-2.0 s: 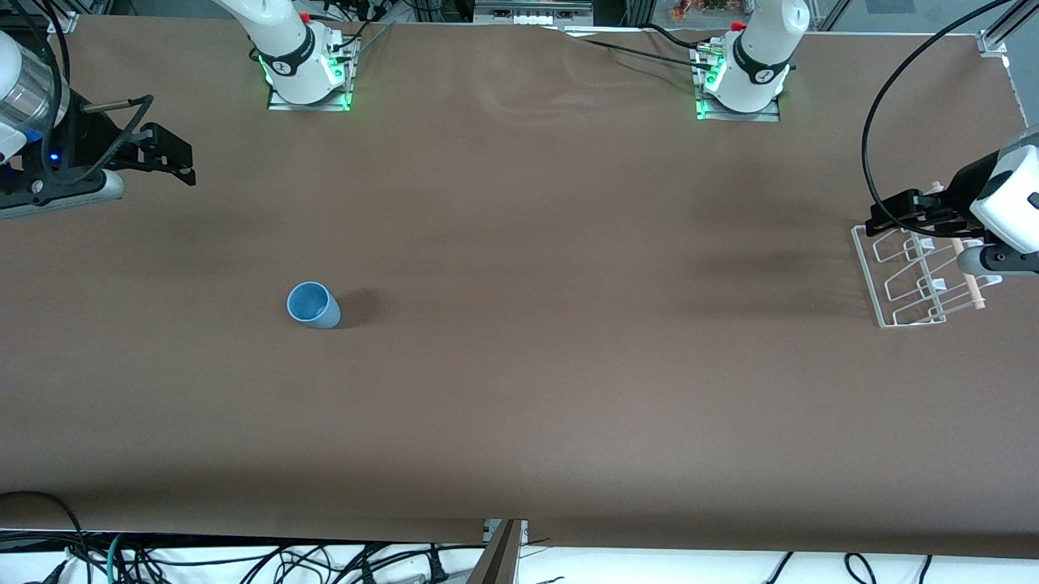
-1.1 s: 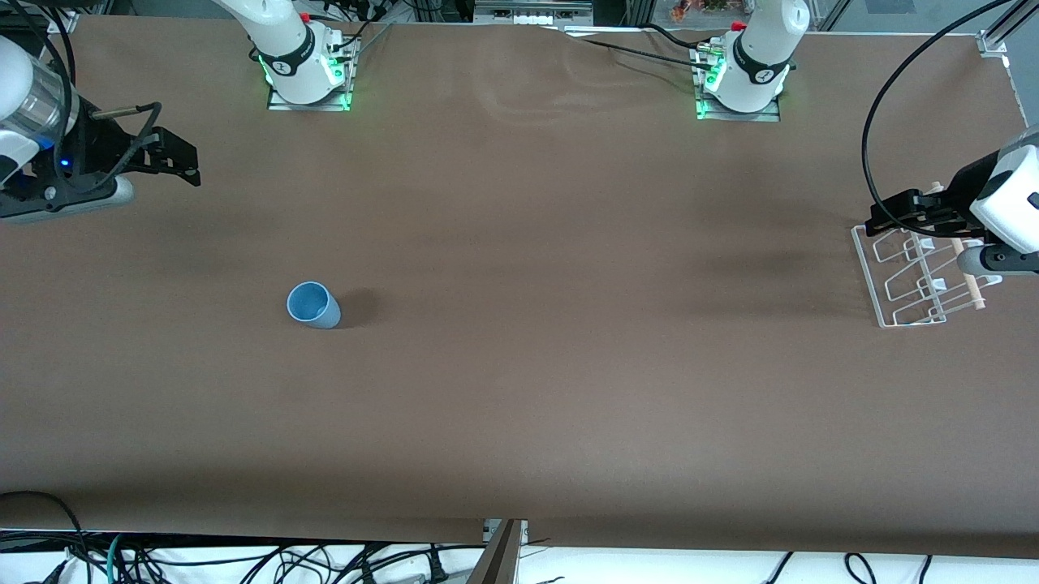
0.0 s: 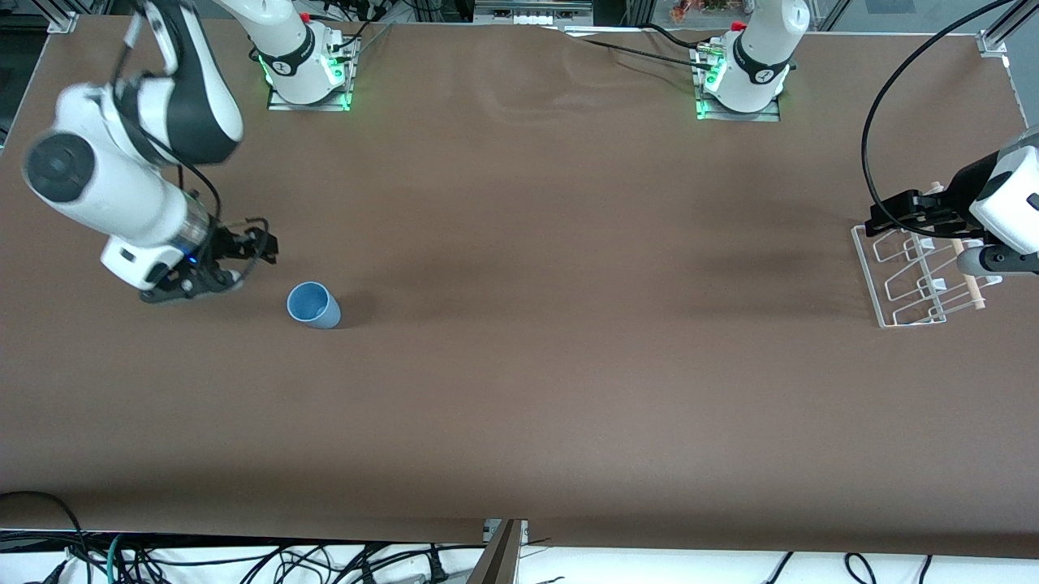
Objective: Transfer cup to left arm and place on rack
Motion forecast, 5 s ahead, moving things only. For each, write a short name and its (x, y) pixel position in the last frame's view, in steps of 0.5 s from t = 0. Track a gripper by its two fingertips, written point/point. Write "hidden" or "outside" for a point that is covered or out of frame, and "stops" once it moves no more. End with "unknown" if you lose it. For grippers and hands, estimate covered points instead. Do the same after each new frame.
blue cup: (313, 305) (313, 305) (313, 305) (352, 296) (392, 287) (432, 278) (542, 273) (612, 263) (616, 266) (612, 273) (607, 281)
robot's left gripper: (868, 229)/(931, 229) (869, 231)/(932, 231) (861, 230)/(924, 232) (858, 231)/(921, 232) (847, 233)/(910, 235) (811, 216)/(862, 245) (758, 230)/(785, 291) (672, 233)/(692, 295) (639, 241)/(655, 298) (626, 260)/(640, 315) (615, 278)/(626, 320)
robot's right gripper: (218, 270)/(269, 260) (250, 301)/(296, 292) (263, 305)/(302, 299) (286, 303)/(298, 302) (296, 296)/(299, 296) (404, 268)/(406, 269) (536, 256)/(537, 258) (603, 238)/(604, 241) (608, 240)/(608, 243) (605, 249)/(606, 252) (601, 257)/(601, 260)

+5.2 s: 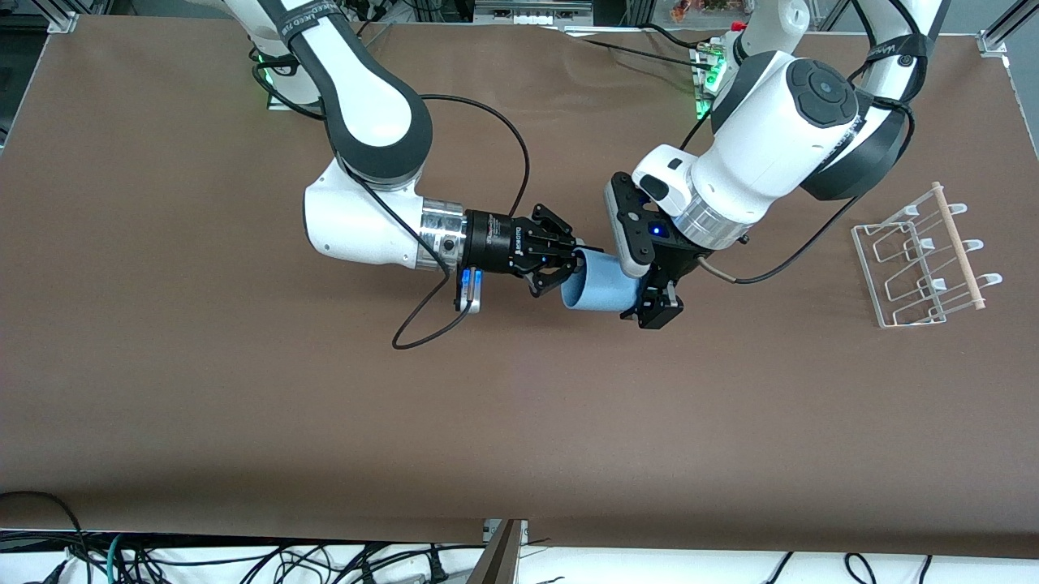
blue cup: (606, 284) (610, 282) (723, 299) (882, 306) (967, 301) (987, 299) (1004, 297) (985, 296) (969, 295) (975, 293) (980, 291)
robot's left gripper: (615, 280)/(624, 318) (617, 280)/(627, 319) (723, 287)/(737, 327) (924, 291)/(939, 331) (1033, 270)/outside outside outside (1008, 278)/(1014, 311) (1006, 278)/(1009, 311) (1011, 276)/(1013, 309) (1028, 273)/(1028, 308)
robot's right gripper: (601, 257)/(601, 260) (595, 238)/(598, 279) (516, 241)/(518, 304) (436, 202)/(453, 249) (315, 177)/(346, 199) (199, 201)/(253, 202) (129, 225)/(194, 219) (139, 224)/(205, 219) (135, 222)/(203, 217) (151, 222)/(219, 214) (143, 224)/(212, 217)

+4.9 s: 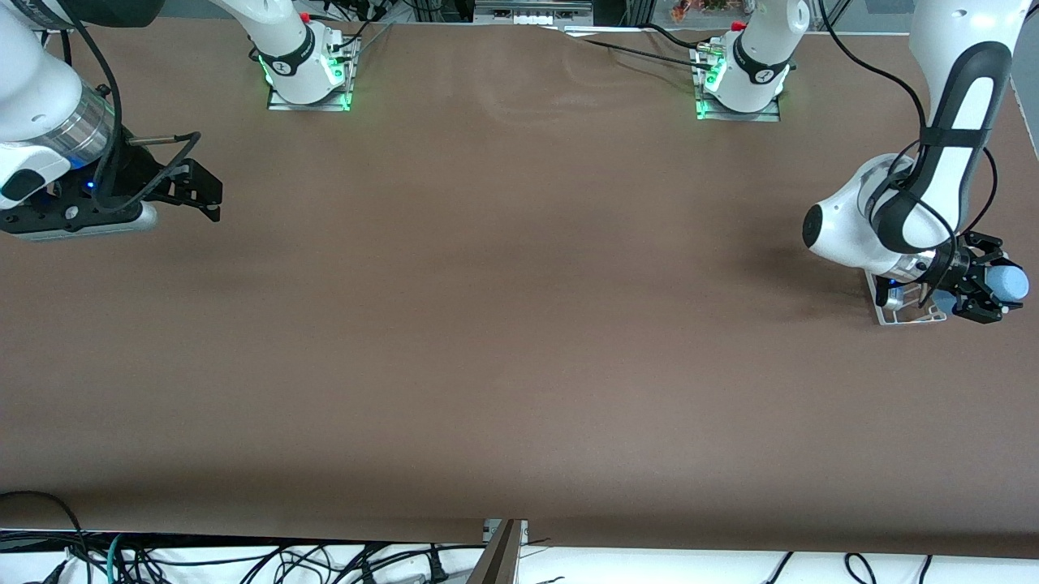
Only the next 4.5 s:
blue cup: (981, 290) (977, 291) (965, 294) (948, 298) (919, 298) stops
robot's left gripper: (1023, 273)/(1024, 307) (1021, 274)/(1021, 309) (1005, 278)/(1004, 311) (997, 280)/(996, 320) (970, 276)/(988, 322) (914, 277)/(962, 312) (879, 285)/(941, 311) (870, 256)/(936, 264) (881, 235)/(947, 240) (880, 226)/(944, 228)

